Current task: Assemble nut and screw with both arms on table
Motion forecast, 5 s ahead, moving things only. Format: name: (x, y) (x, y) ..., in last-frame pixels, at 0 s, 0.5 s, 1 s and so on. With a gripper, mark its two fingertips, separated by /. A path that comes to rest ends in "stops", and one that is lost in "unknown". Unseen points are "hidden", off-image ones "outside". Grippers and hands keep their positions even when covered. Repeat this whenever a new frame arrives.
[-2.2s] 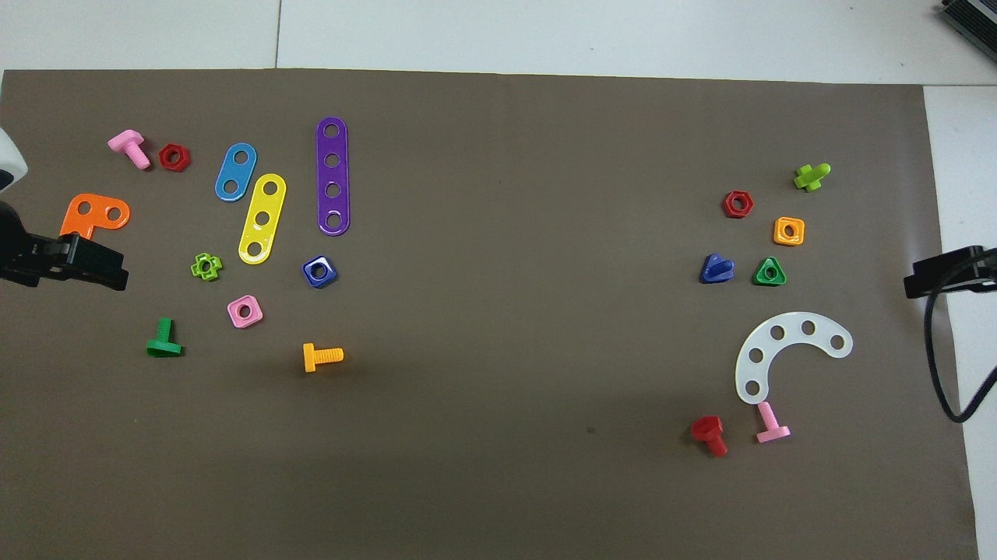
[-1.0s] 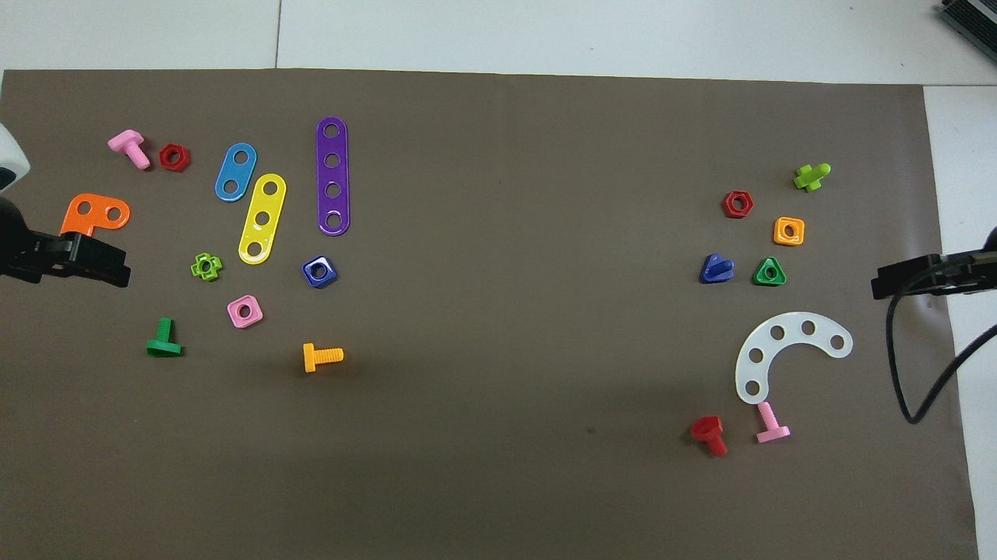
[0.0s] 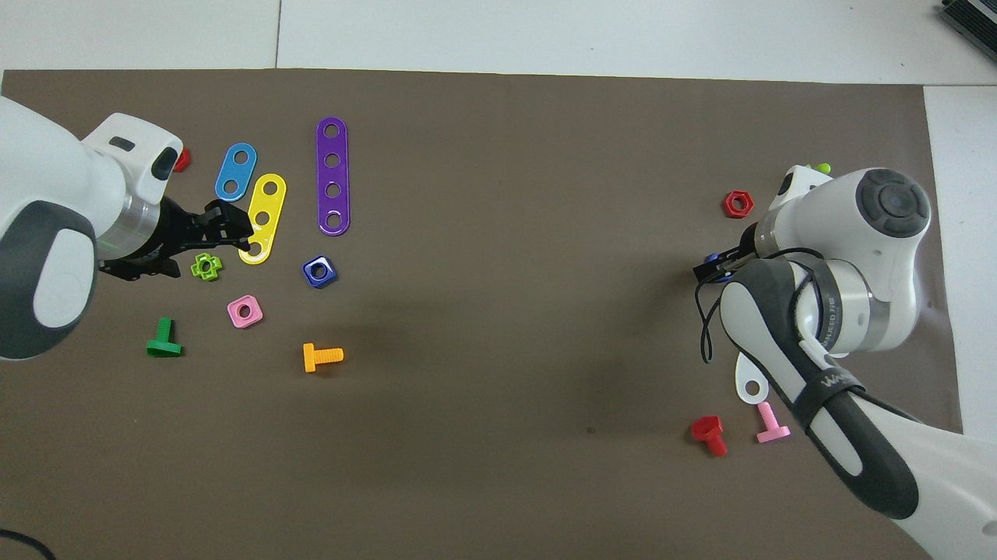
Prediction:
blue square nut: (319, 272) (319, 272) (319, 272) (319, 272) (319, 272) (318, 270) (317, 264) (323, 247) (332, 225) (355, 214) (385, 209)
blue triangle-head screw: (717, 269) (717, 269) (717, 269) (717, 269) (717, 269) (706, 249) (667, 229) (553, 238) hidden hidden hidden
robot's left gripper: (237, 243)/(171, 267) (279, 232)/(229, 265) (322, 241)/(280, 272) (339, 254)/(302, 280) (338, 264)/(301, 288) (329, 269)/(307, 283) (327, 258)/(303, 271) (339, 240)/(313, 253) (345, 219)/(318, 233) (373, 211)/(345, 224) (393, 201)/(365, 213)
robot's right gripper: (752, 251)/(703, 271) (733, 266)/(709, 277) (729, 262)/(706, 273) (727, 256)/(703, 266) (726, 254)/(705, 263) (721, 250)/(712, 253) (679, 205)/(668, 207) (545, 222)/(534, 223) (499, 237)/(488, 238) (490, 247)/(480, 248) (520, 235)/(472, 237)

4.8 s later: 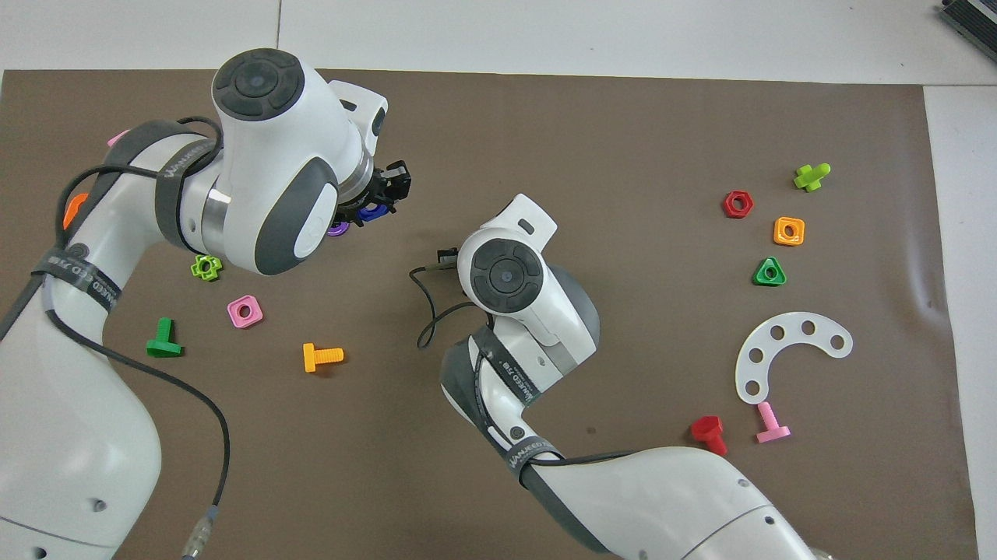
blue square nut: (369, 208) (405, 210) hidden hidden hidden hidden (483, 258) stops
robot's left gripper: (387, 204)/(359, 216) (419, 205)/(391, 217) (499, 240)/(472, 248) (497, 243)/(470, 251) (497, 253)/(470, 261) (497, 261)/(471, 269) (496, 257)/(467, 264) (503, 248)/(449, 262) (407, 208)/(343, 219) (217, 209)/(146, 204) (115, 222)/(37, 217)
robot's right gripper: (498, 249)/(470, 251) (593, 205)/(532, 202) (764, 213)/(694, 207) (869, 273)/(797, 263) (948, 292)/(877, 286) outside/(941, 266) outside/(926, 280) (987, 287)/(901, 286) stops

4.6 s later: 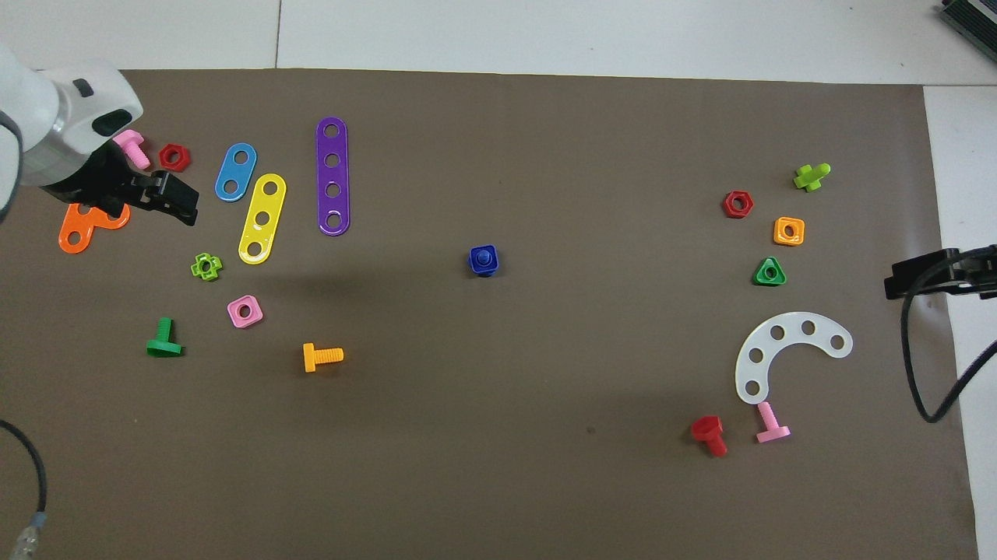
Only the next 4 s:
robot's left gripper: (193, 214)/(123, 207) (103, 224)/(22, 219) (68, 242)/outside (75, 238)/outside (74, 233)/outside (79, 232)/outside (106, 233)/(19, 224) (93, 233)/(4, 226) unknown

